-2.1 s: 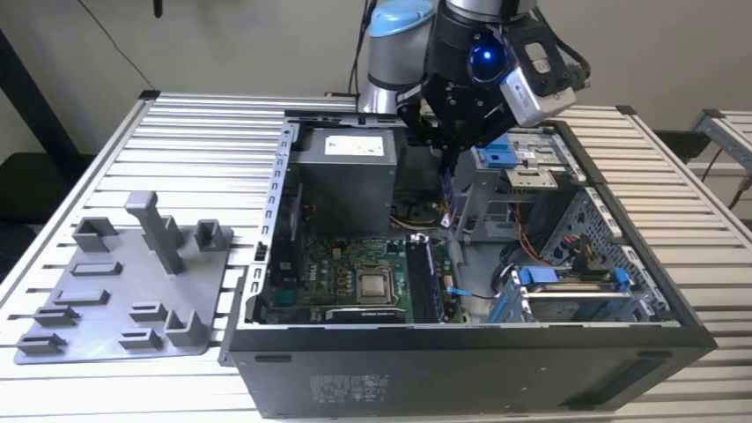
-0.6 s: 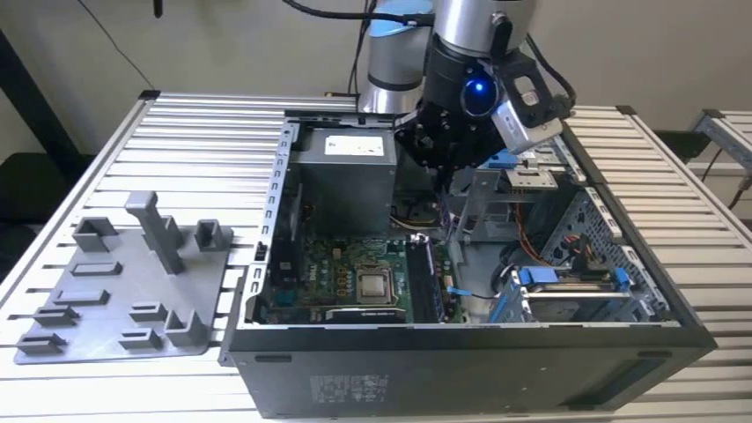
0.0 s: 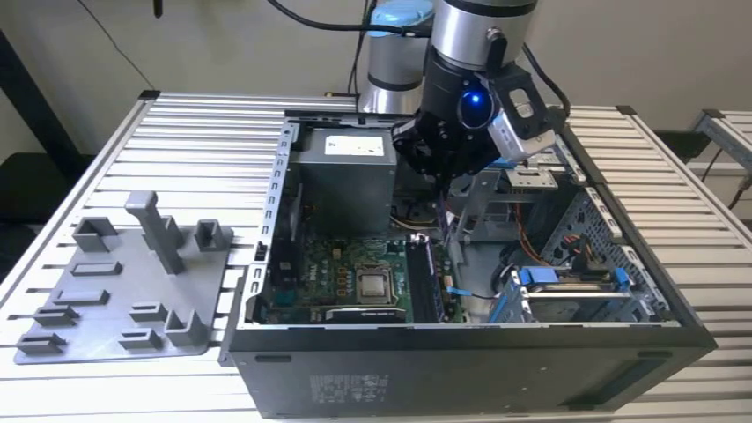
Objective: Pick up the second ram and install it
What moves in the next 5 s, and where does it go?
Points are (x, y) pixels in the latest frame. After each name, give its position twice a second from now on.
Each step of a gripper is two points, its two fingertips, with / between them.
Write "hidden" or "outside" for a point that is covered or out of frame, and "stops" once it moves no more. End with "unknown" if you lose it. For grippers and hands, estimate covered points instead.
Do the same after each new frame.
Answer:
RAM stick: (439, 210) (437, 216) (435, 222) (432, 228) (429, 233) (426, 238) (424, 244) (423, 252) (423, 258) stops
gripper: (440, 191)/(437, 191) (438, 196)/(435, 196) (436, 202)/(433, 202) (435, 207)/(431, 207) (432, 213)/(429, 213) (428, 218)/(425, 218) (425, 225)/(422, 225) (424, 235)/(421, 235) (425, 244)/(421, 244) stops

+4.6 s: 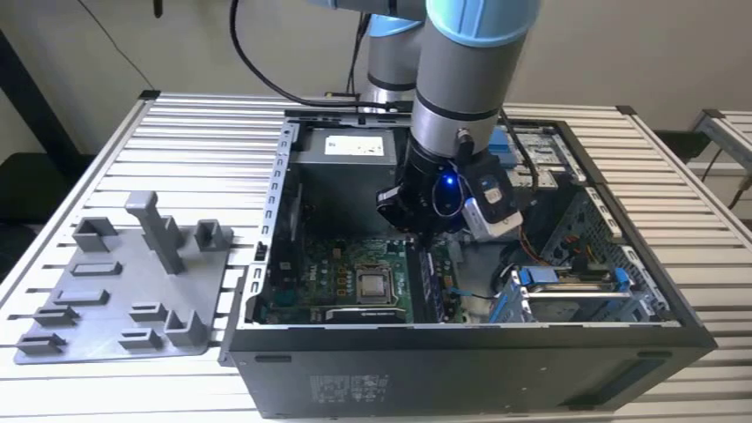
RAM stick: (423, 260) (421, 263) (420, 266) (418, 268) (417, 271) (417, 273) stops
gripper: (425, 244)/(421, 244) (424, 247)/(421, 247) (423, 251)/(420, 251) (422, 254)/(419, 254) (420, 258)/(417, 258) stops

